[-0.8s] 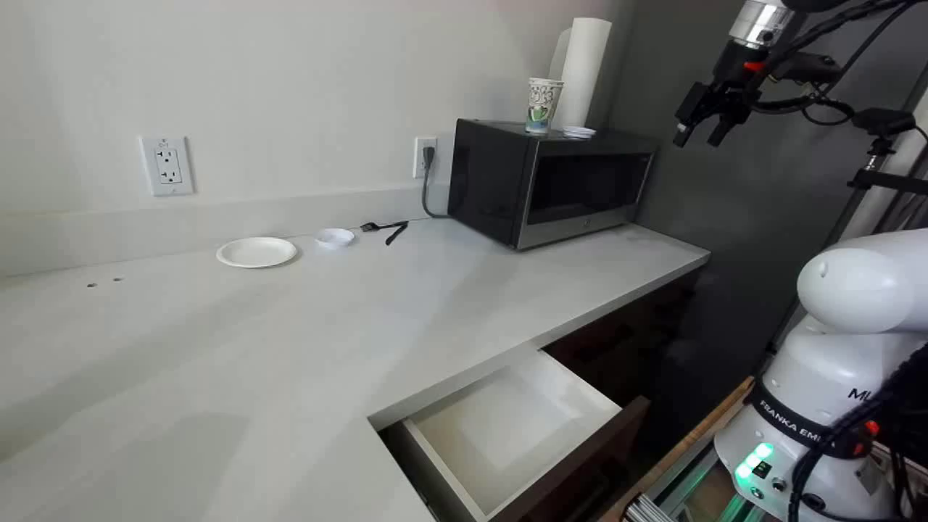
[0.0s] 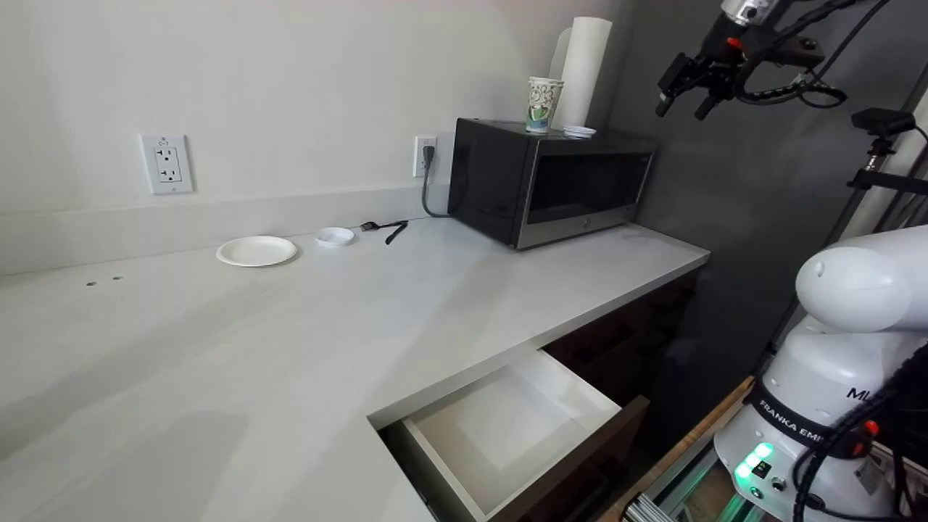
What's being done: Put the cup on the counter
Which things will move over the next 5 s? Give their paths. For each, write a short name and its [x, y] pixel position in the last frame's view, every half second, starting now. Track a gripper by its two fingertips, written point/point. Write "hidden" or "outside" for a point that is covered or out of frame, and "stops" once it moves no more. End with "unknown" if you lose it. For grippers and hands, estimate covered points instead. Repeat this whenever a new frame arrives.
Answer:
patterned paper cup: [542, 106] [542, 106] [542, 106] [542, 106] [542, 106] [542, 106] [542, 106] [542, 106] [542, 106] [542, 105] [575, 123]
gripper: [695, 119]/[658, 117] [668, 67]/[627, 61] [627, 50]/[588, 42] [600, 53]/[563, 44] [604, 62]/[567, 53] [613, 75]/[577, 68] [597, 91]/[562, 81] [586, 87]/[553, 74] [573, 98]/[546, 88] [565, 95]/[557, 93] [587, 75]/[585, 75]

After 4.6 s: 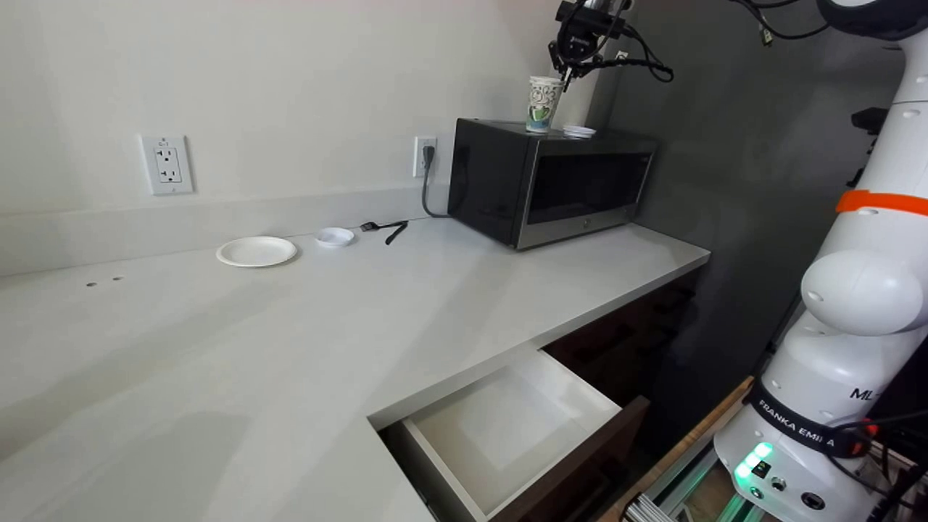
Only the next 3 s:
patterned paper cup: [542, 104] [584, 128] [625, 152] [656, 174] [647, 191] [639, 211] [635, 226]
gripper: [566, 91]/[562, 90] [596, 74]/[594, 73] [662, 95]/[660, 94] [684, 165]/[682, 164] [682, 171]/[680, 171] [655, 201]/[654, 200] [657, 223]/[655, 222]

